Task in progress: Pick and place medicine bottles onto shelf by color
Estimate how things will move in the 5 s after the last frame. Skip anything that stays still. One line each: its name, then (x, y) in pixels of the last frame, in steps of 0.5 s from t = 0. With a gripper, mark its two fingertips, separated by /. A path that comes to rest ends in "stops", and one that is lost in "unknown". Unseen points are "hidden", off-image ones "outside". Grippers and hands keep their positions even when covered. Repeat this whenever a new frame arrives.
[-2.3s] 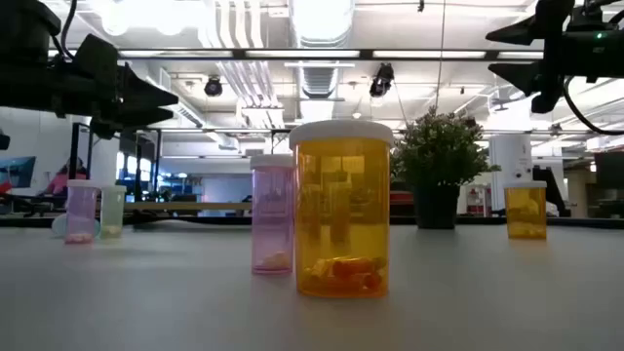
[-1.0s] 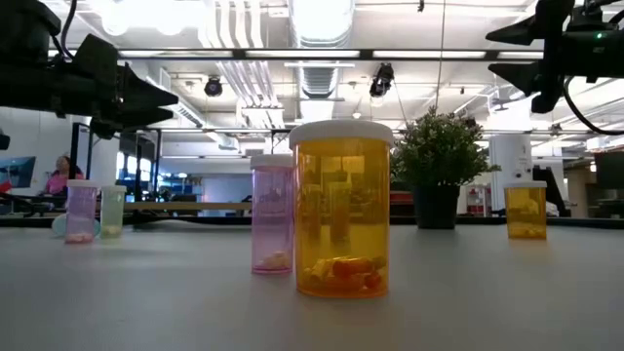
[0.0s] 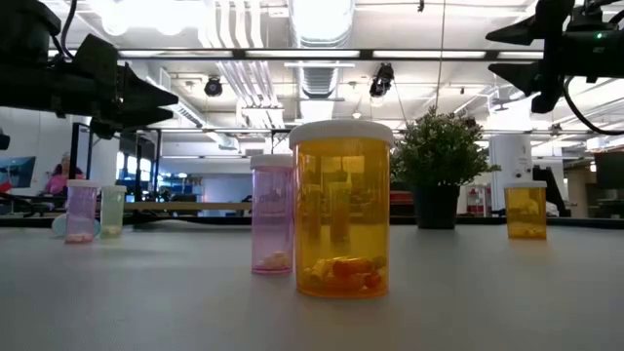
robot's left gripper: (172, 124)/(178, 113) (172, 124)/(178, 113) (172, 124)/(178, 113) (172, 124)/(178, 113) (172, 124)/(178, 113) (173, 120)/(178, 108) (167, 63)/(172, 51) (152, 39)/(161, 23) (163, 51)/(175, 33) (188, 64)/(203, 48) (235, 95)/(248, 76)

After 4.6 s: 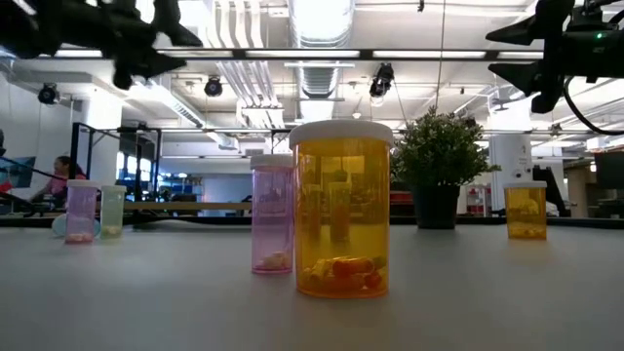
robot's left gripper: (194, 70)/(209, 54) (240, 97)/(252, 77) (250, 151)/(262, 125) (240, 173)/(253, 146) (208, 145)/(219, 123) (207, 102)/(211, 71) (201, 105)/(208, 75) (145, 151)/(165, 138) (111, 179)/(131, 177) (100, 188)/(121, 189) (110, 198)/(129, 199)

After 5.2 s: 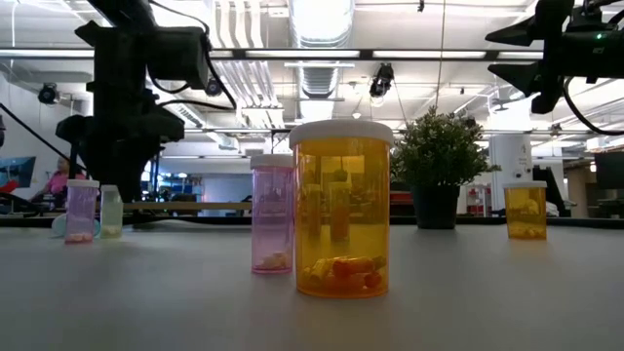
light green pill bottle: (112, 212) (115, 208) (139, 192) (165, 172) (163, 177) (162, 183) (161, 187) stops
robot's left gripper: (110, 199)/(126, 200) (113, 199)/(123, 199) (148, 179)/(157, 178) (167, 165)/(172, 165) (172, 178)/(176, 179) (165, 179)/(170, 180) (158, 179)/(164, 181) stops

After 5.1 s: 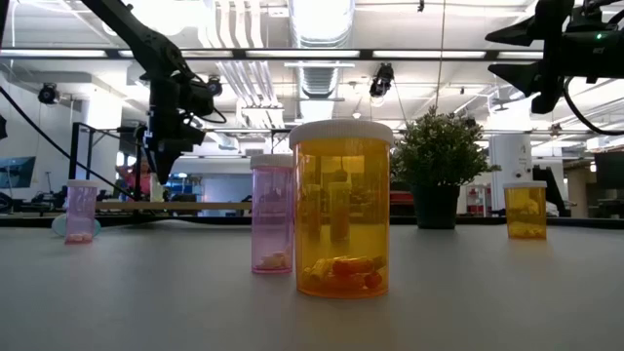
robot's left gripper: (157, 180)/(161, 182) (157, 180)/(160, 182) (157, 180)/(161, 183) (159, 180)/(163, 182) (159, 176)/(163, 179) (166, 156)/(170, 158) (204, 139)/(211, 137) (247, 115)/(255, 109) (273, 142)/(291, 128) (295, 156)/(312, 141) (302, 183)/(314, 177)

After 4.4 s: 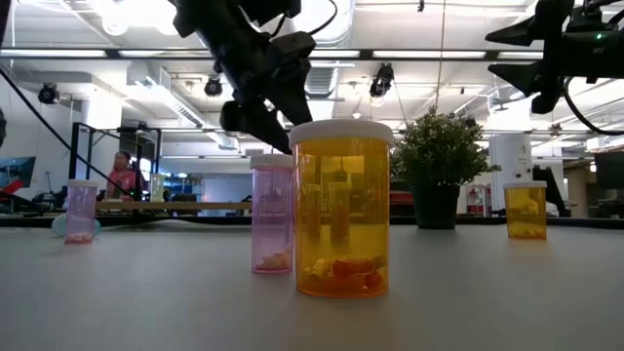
purple pill bottle: (311, 213) (311, 213) (311, 213) (311, 212) (310, 214) (311, 229) (311, 229) (311, 229) (311, 229) (312, 226) (315, 209)
robot's left gripper: (292, 152)/(310, 136) (300, 178)/(313, 171) (302, 185)/(311, 184) (305, 185)/(311, 184) (308, 183)/(312, 183) (297, 183)/(304, 181) (282, 194)/(308, 182) (278, 214)/(308, 201) (283, 234)/(315, 220) (286, 232)/(305, 225) (306, 208)/(316, 203)

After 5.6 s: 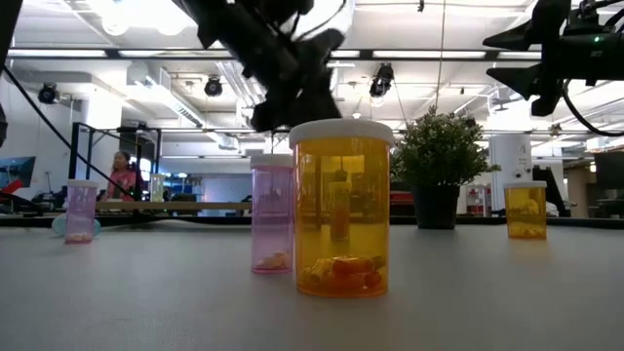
purple pill bottle: (328, 146) (349, 94) (319, 73) (257, 93) (223, 135) (208, 174) (205, 189) (198, 189) (191, 189) stops
robot's left gripper: (335, 133)/(342, 126) (363, 78)/(369, 70) (327, 58)/(333, 54) (247, 84)/(255, 81) (212, 129)/(219, 128) (205, 163)/(213, 162) (202, 178)/(210, 177) (191, 178)/(199, 177) (187, 178)/(196, 178) (184, 181)/(192, 180) (178, 184)/(193, 184)

